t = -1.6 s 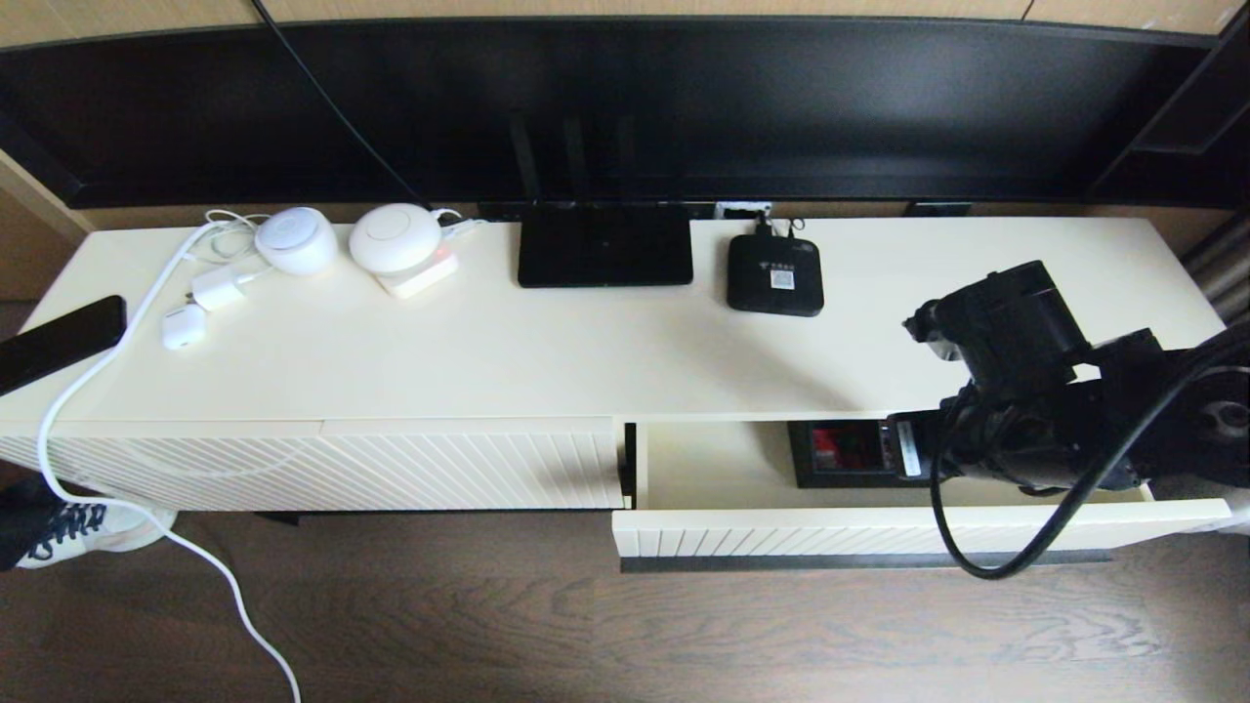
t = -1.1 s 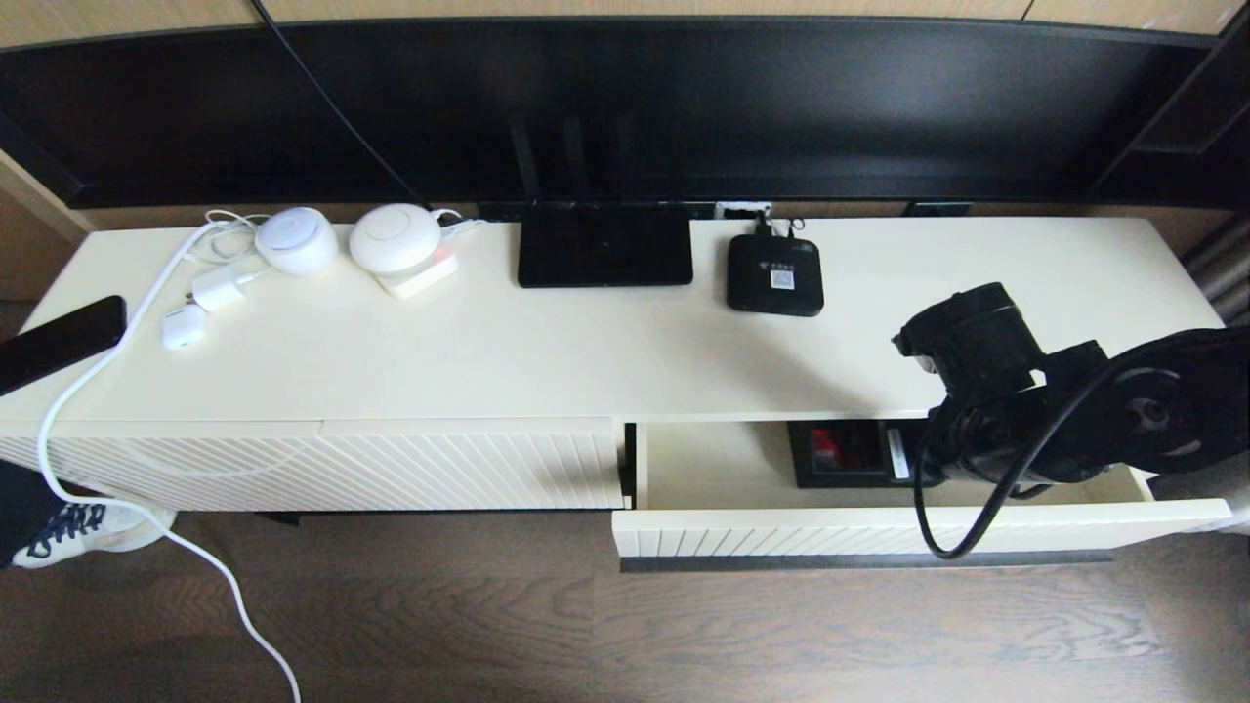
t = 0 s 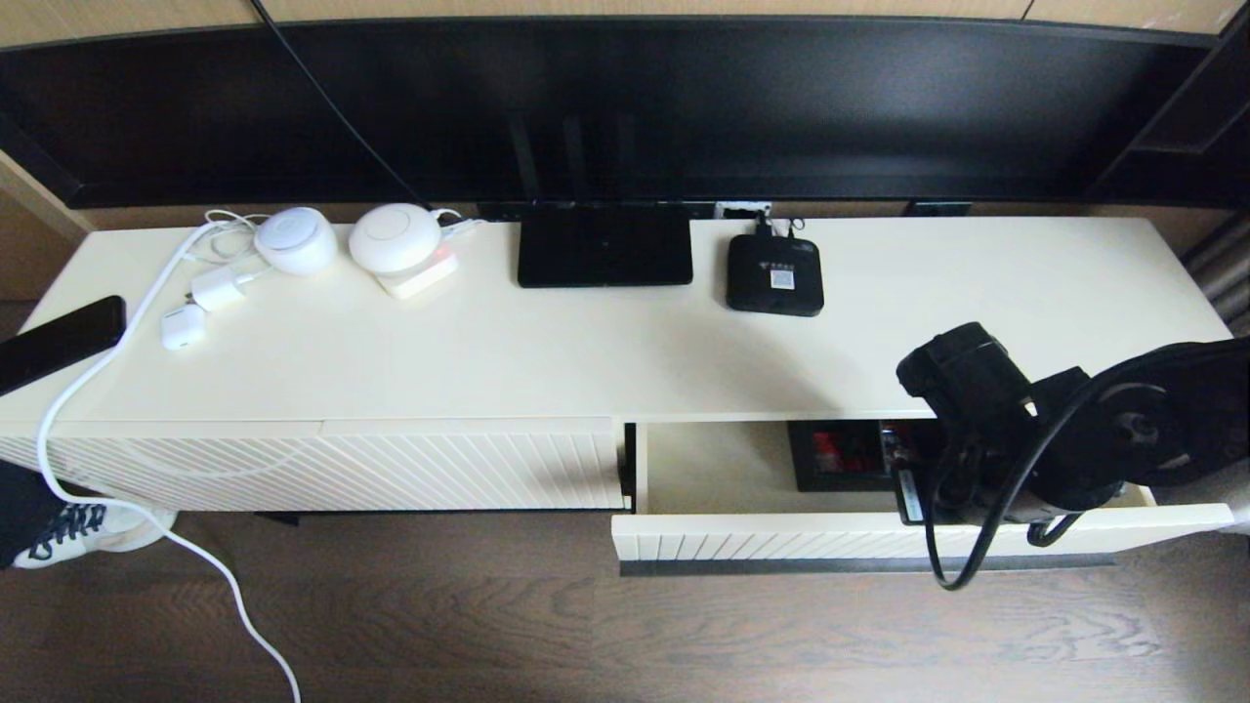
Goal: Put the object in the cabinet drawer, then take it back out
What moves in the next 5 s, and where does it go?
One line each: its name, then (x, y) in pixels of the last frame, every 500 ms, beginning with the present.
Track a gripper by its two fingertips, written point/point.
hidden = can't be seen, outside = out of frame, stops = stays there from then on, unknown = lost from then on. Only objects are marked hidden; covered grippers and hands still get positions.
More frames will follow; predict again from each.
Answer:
cream drawer with black handle: (898, 478) (903, 499) (908, 520) (912, 538) (914, 544) stops
black organizer box: (873, 441) (877, 464) (881, 487) (885, 507) (888, 511) stops
robot's right gripper: (929, 481)/(931, 481) (938, 526)/(941, 526) (955, 582)/(958, 582) (966, 619)/(969, 618) (977, 628)/(979, 628) (975, 633)/(977, 633) (942, 522)/(944, 522) (920, 506)/(969, 515) (881, 524)/(967, 547) (872, 518)/(967, 538) (862, 523)/(959, 539)

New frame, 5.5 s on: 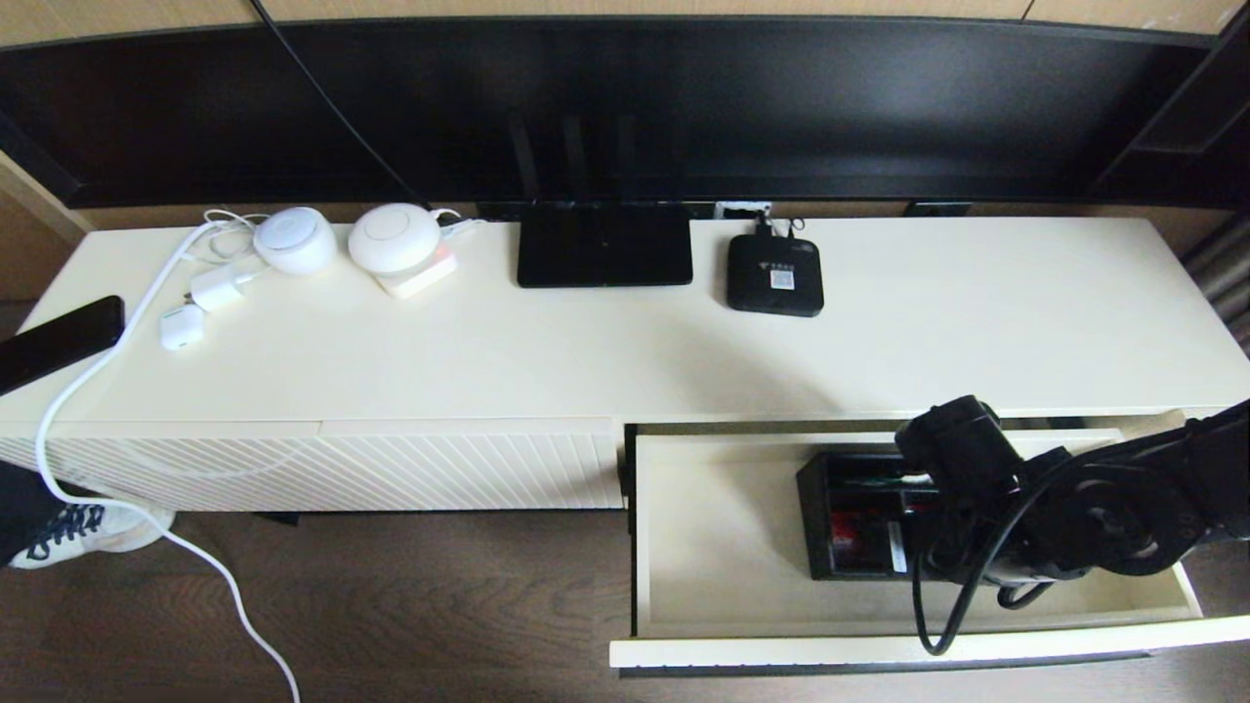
robot's right gripper: (860, 531)/(952, 541) (900, 540)/(914, 542) (906, 532)/(909, 532) (922, 529)/(926, 529) (930, 533)/(933, 534) (921, 521)/(925, 521) (914, 511)/(918, 511) (911, 512)/(935, 512) (885, 506)/(958, 508) (868, 502)/(956, 508) (859, 509)/(952, 519)

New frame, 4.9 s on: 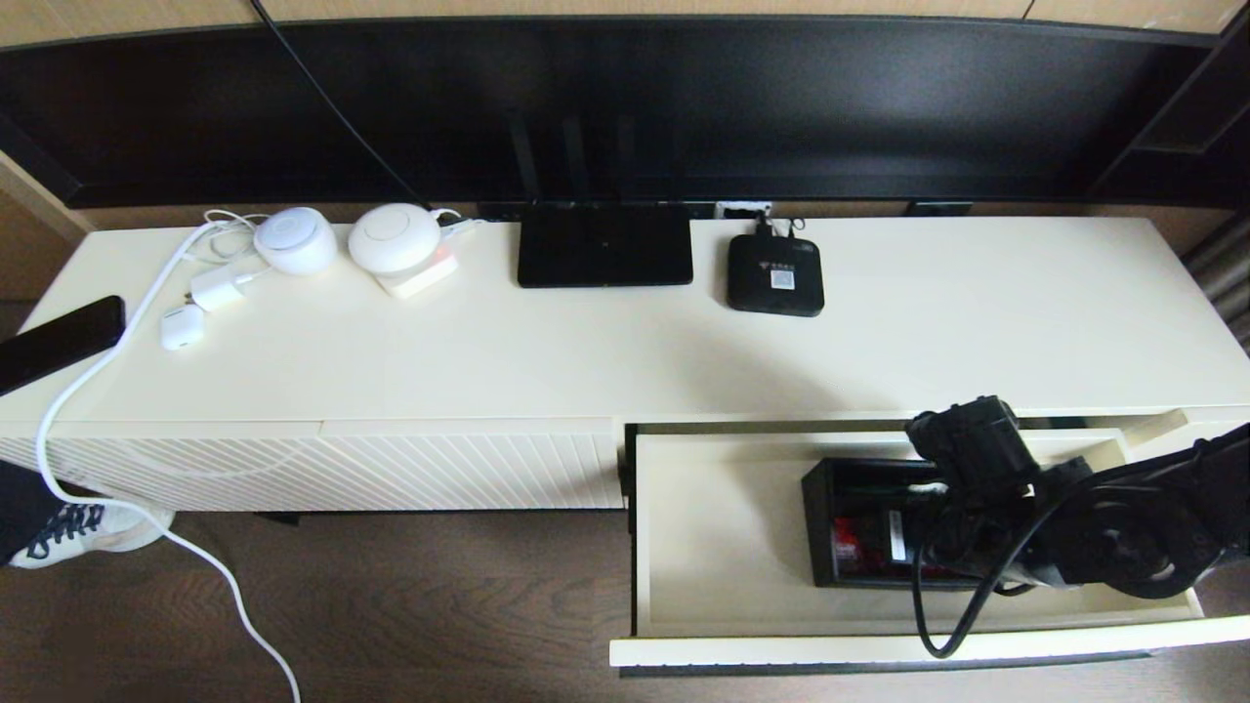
black organizer box: (896, 523) (896, 523) (898, 525) (902, 530) (930, 535) (966, 539) (995, 532) (989, 448) (982, 365) (968, 319) (946, 317)
robot's right gripper: (860, 508)/(952, 518) (863, 514)/(945, 523) (898, 518)/(902, 519) (900, 525)/(904, 525) (919, 519)/(923, 520) (966, 534)/(970, 534) (1030, 537)/(1035, 537) (1071, 423)/(1077, 423) (1005, 333)/(1010, 333) (968, 307)/(973, 307) (952, 302)/(956, 302)

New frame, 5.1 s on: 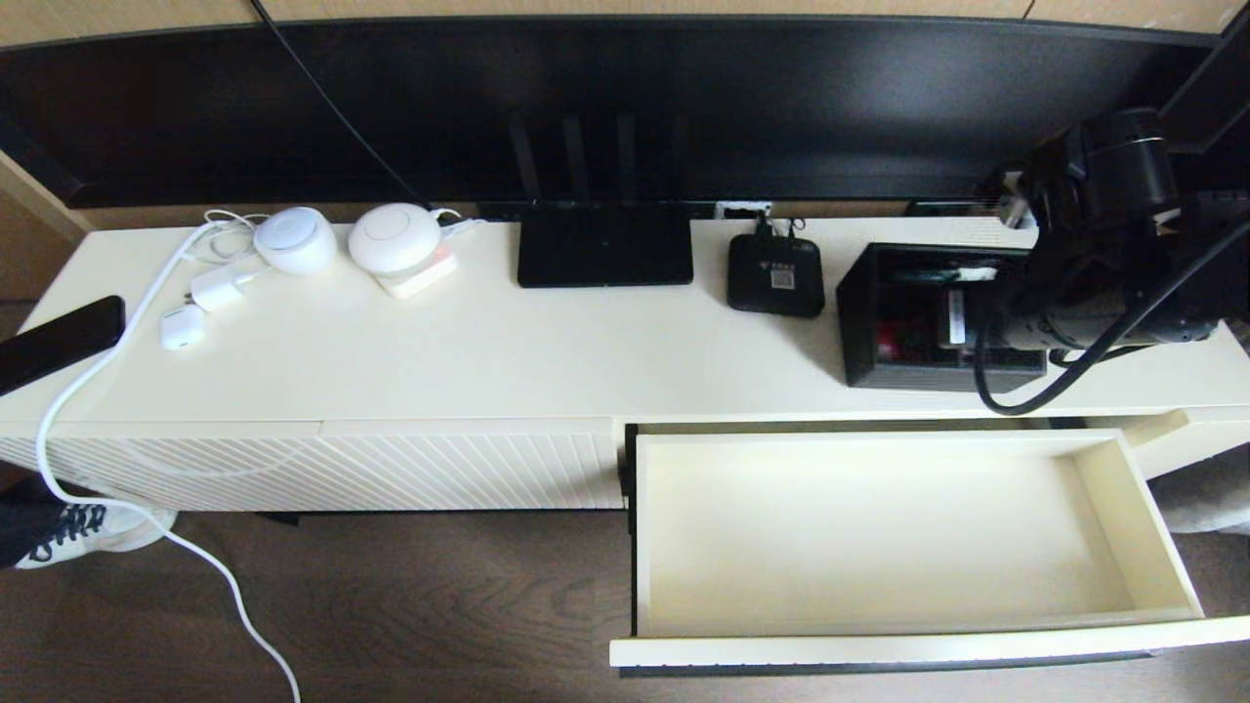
cream drawer with black handle: (916, 551) (916, 551) (916, 551) (916, 551) (916, 551) (915, 545) (908, 517) (899, 481) (889, 449) (882, 429) (881, 426)
robot's right gripper: (947, 305)/(958, 305) (924, 287)/(996, 288) (1025, 393)/(1062, 383) (1052, 633)/(1053, 631) (1011, 700)/(1011, 698) (971, 692)/(972, 689) (910, 598)/(911, 596) (894, 522)/(895, 520) (881, 461)/(882, 459) (870, 423)/(871, 422) (870, 425)/(872, 424)

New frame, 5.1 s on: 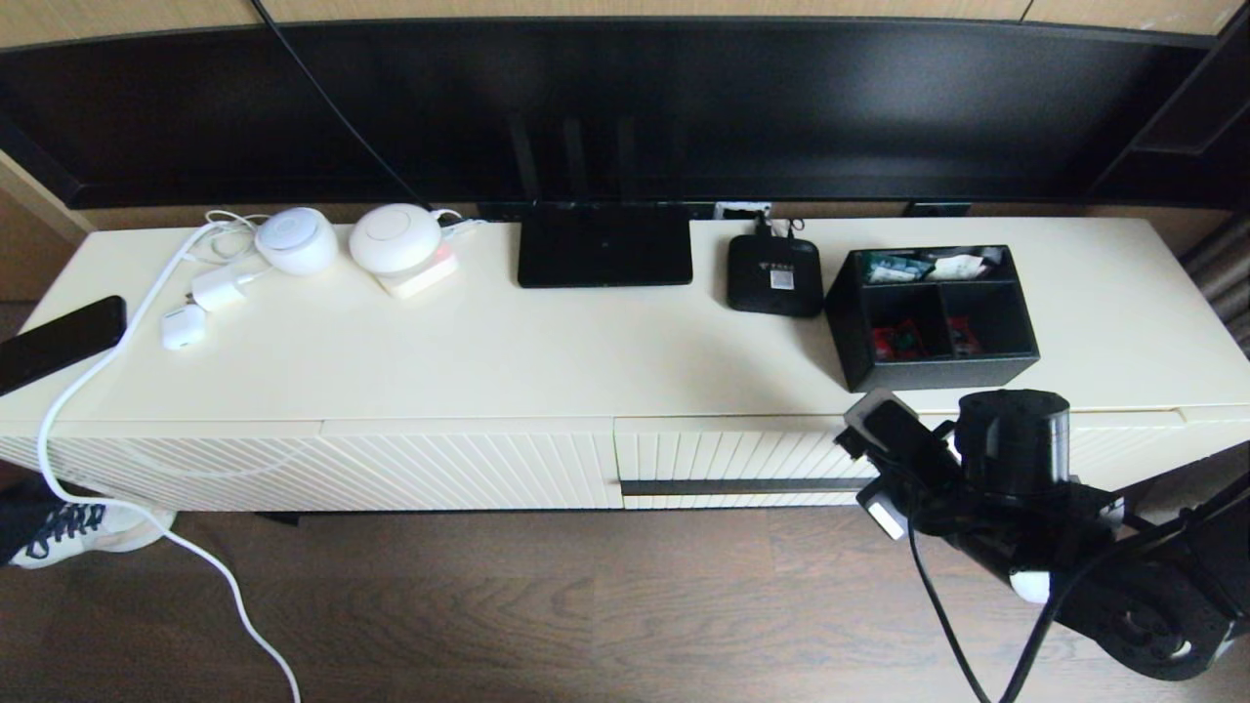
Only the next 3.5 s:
robot's right gripper: (872, 424)/(874, 423) (885, 429)/(886, 428) (983, 438)/(985, 437) outside outside outside outside outside

